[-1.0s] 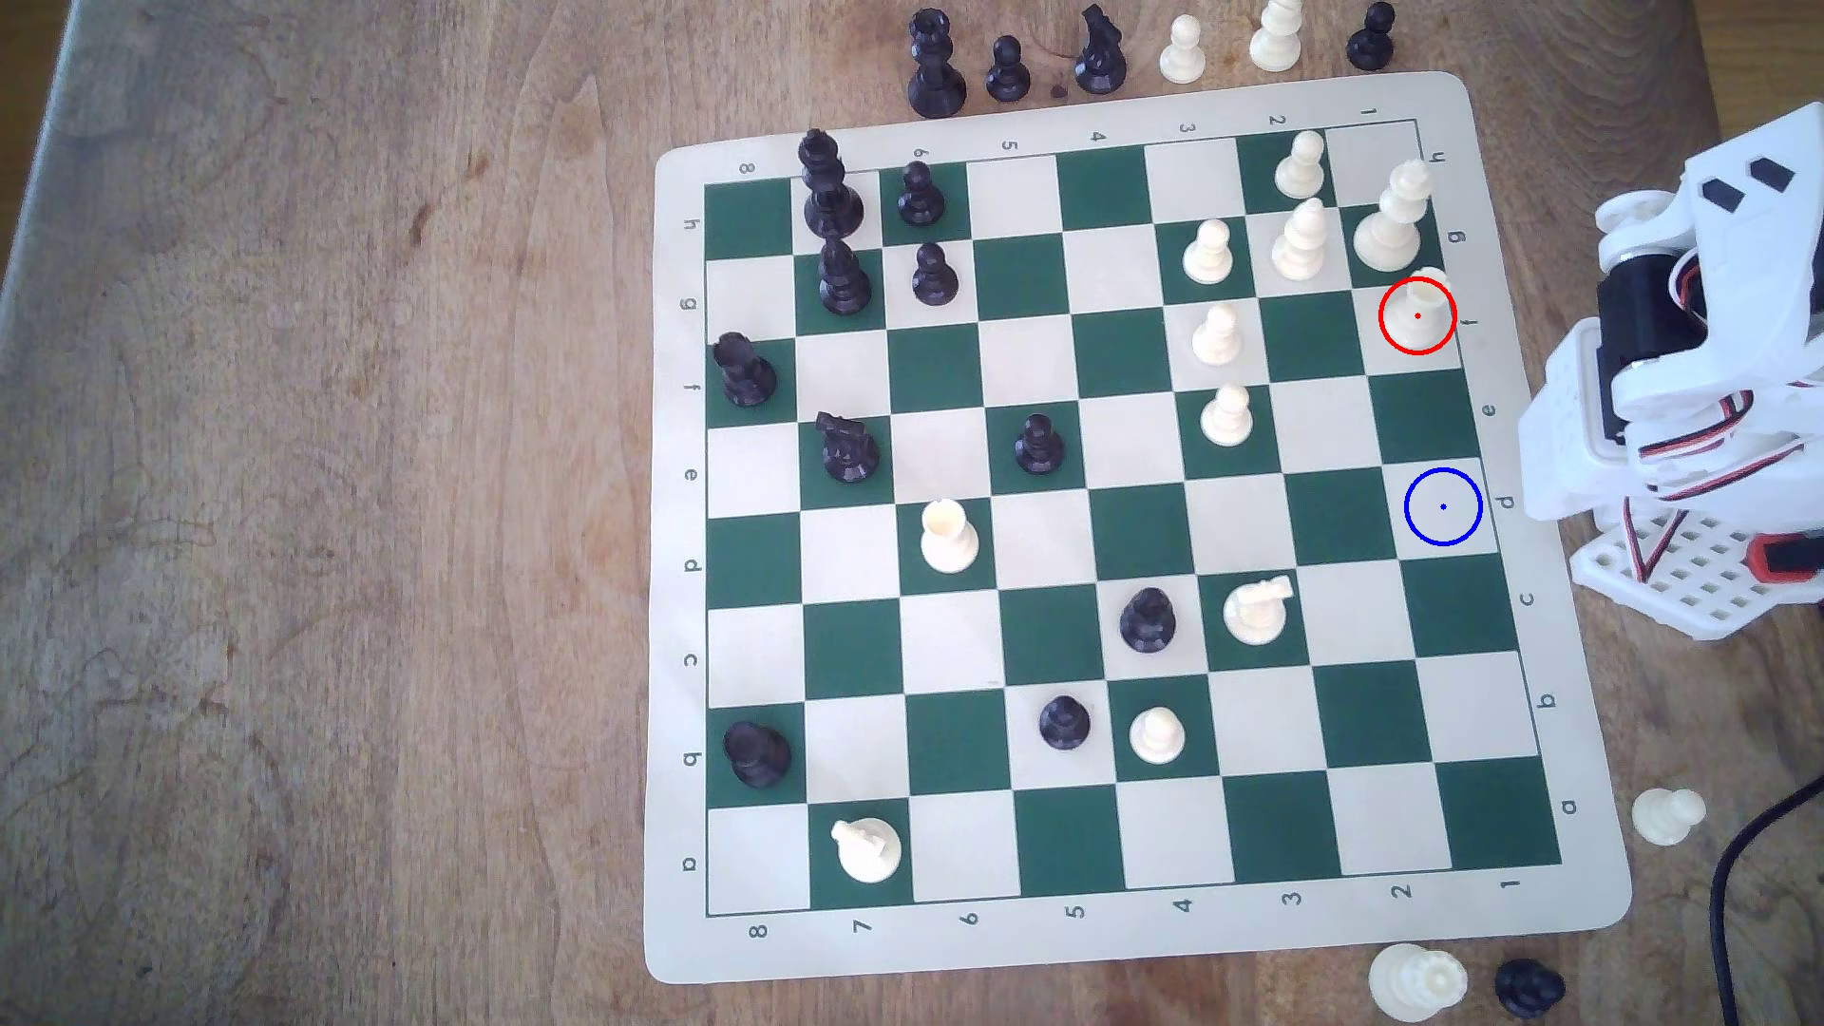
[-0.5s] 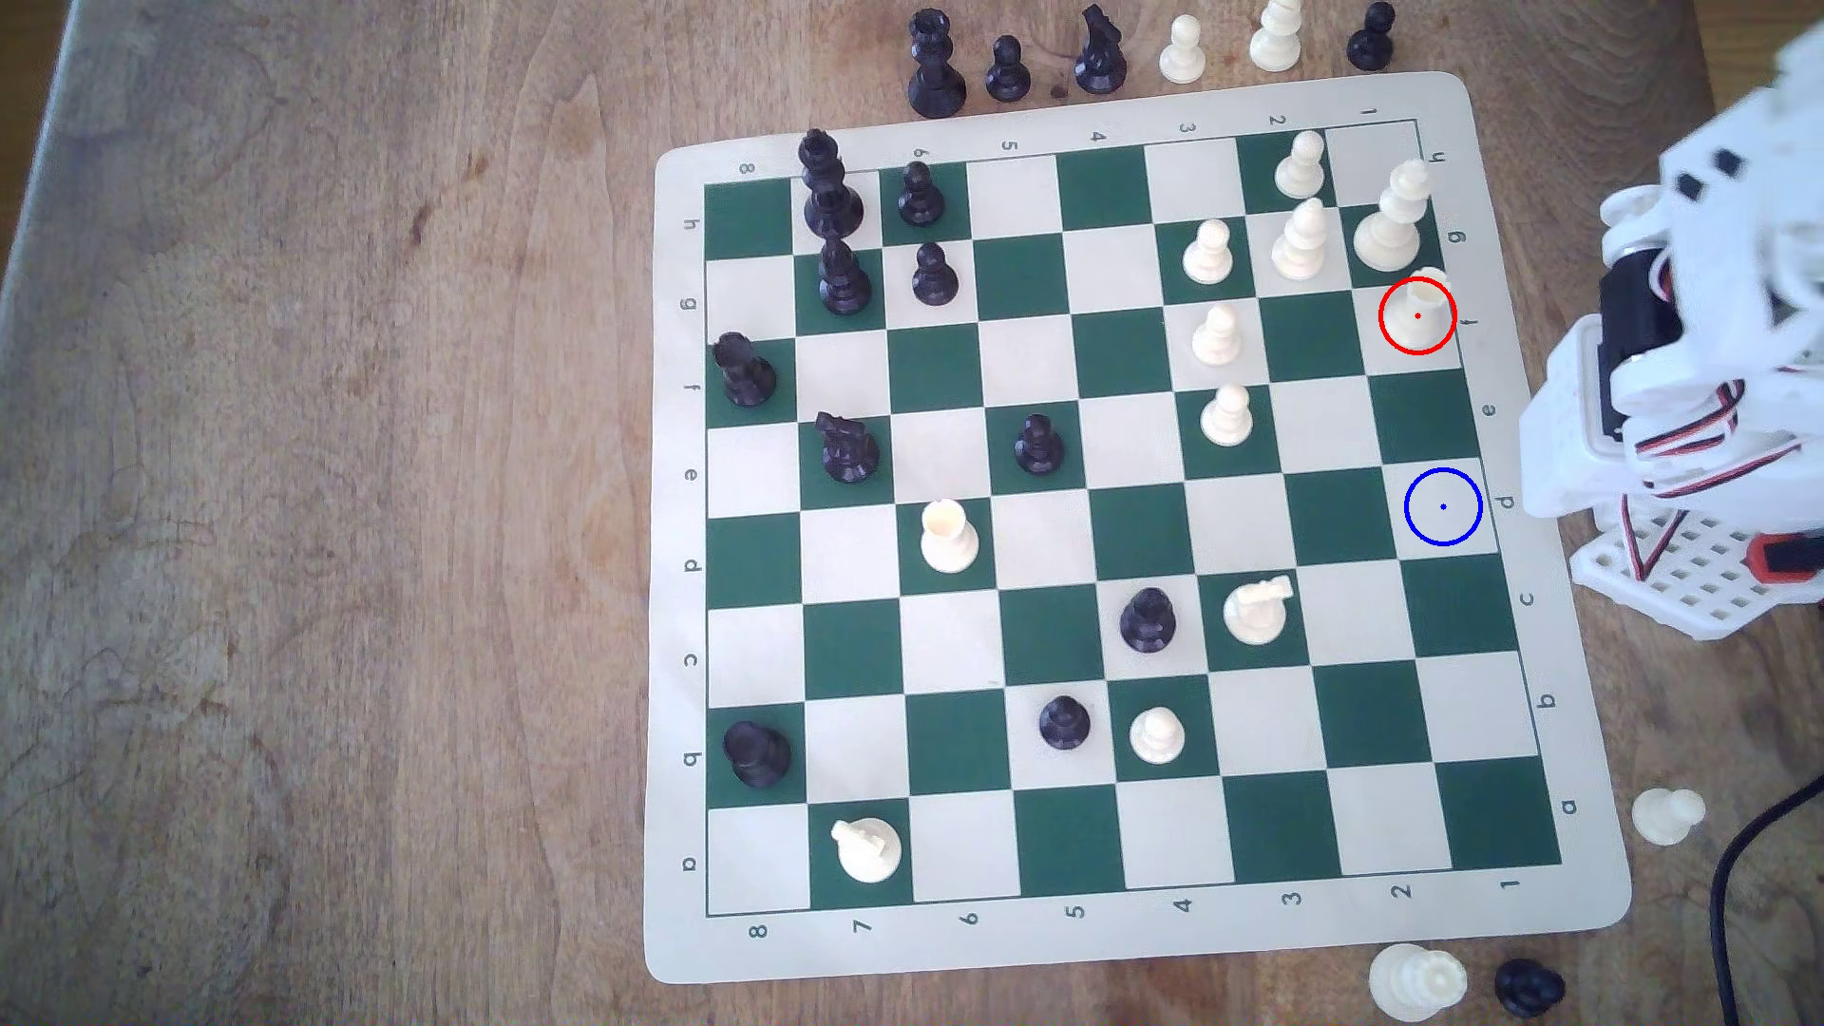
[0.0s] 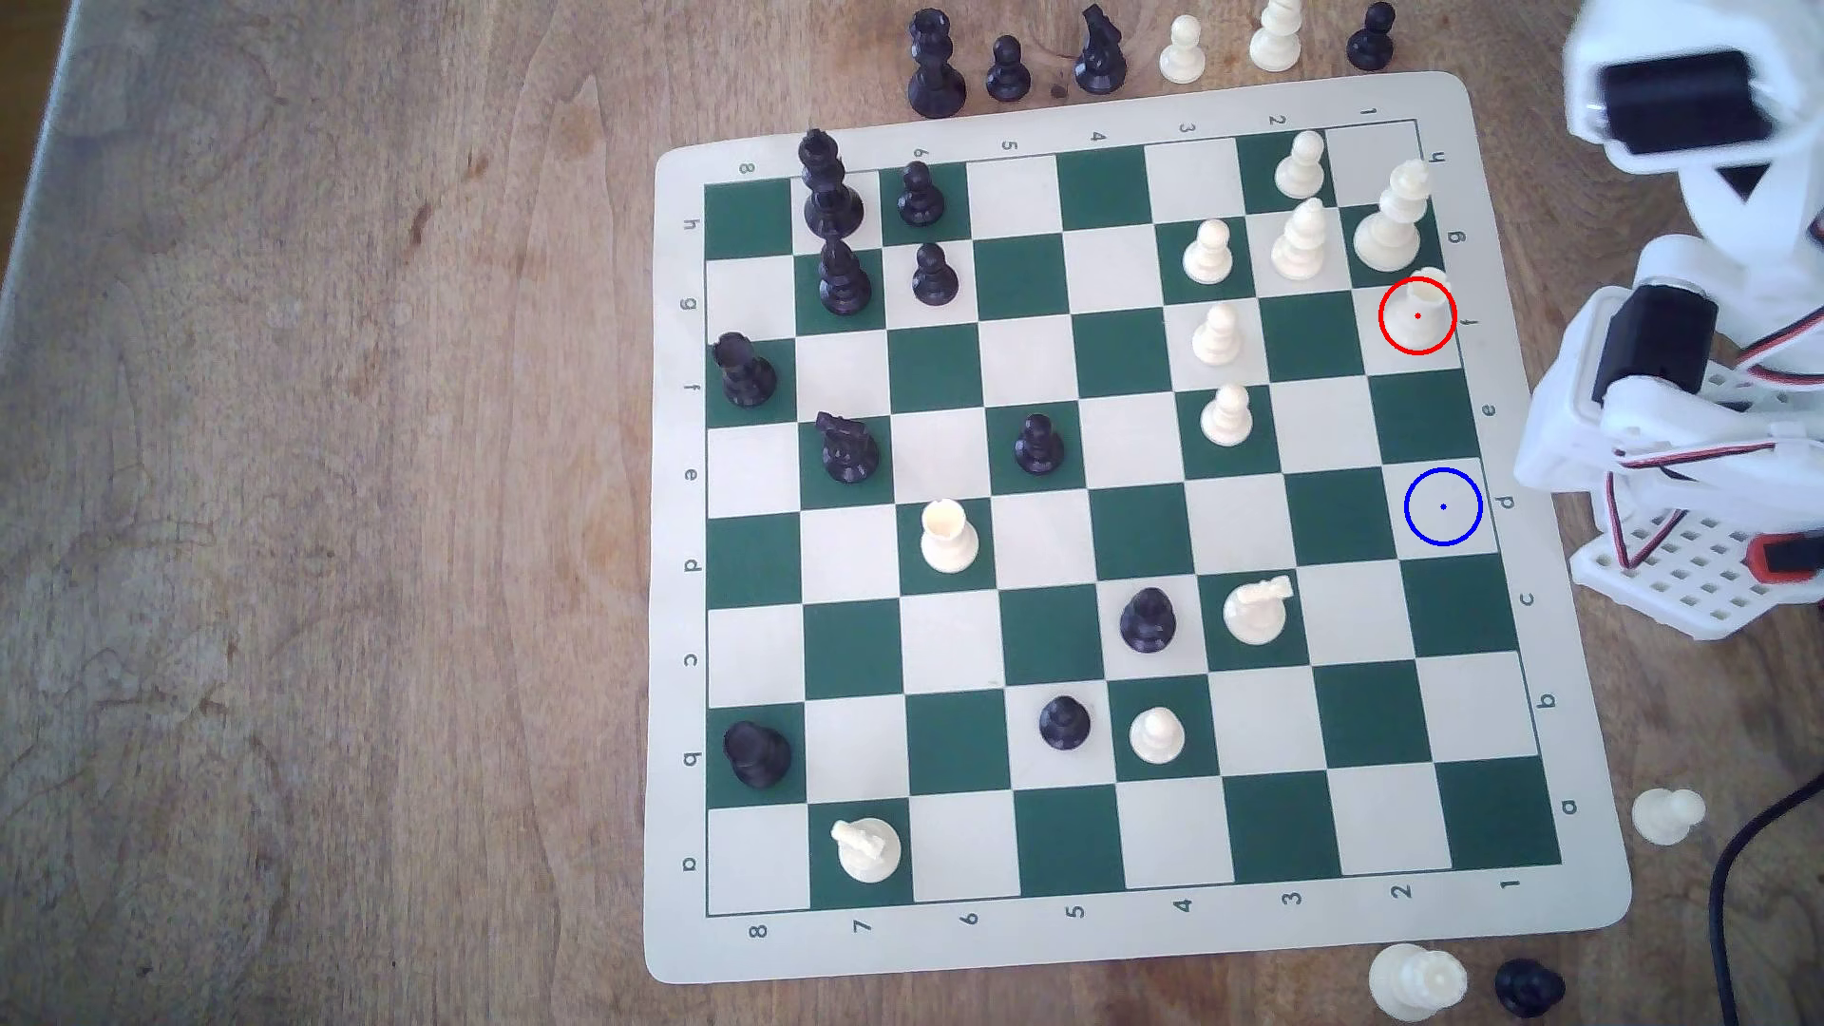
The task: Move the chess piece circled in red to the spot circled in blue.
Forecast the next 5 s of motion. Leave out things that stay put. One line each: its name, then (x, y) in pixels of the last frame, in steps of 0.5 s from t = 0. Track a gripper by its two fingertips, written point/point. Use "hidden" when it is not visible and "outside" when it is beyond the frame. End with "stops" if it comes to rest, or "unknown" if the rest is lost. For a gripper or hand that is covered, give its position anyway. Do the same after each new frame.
white rook: (1419, 314) (1419, 314) (1419, 314) (1419, 314) (1419, 314) (1419, 314) (1419, 314) (1428, 326) (1451, 376) hidden hidden
gripper: outside (1378, 76)/(1379, 76) (1462, 225)/(1473, 217) (1462, 276)/(1501, 245) (1437, 288)/(1478, 255) (1414, 292)/(1447, 264) (1397, 291)/(1420, 271) (1408, 303)/(1420, 292) (1432, 399)/(1437, 383) (1424, 509)/(1423, 492) (1431, 518)/(1429, 501)

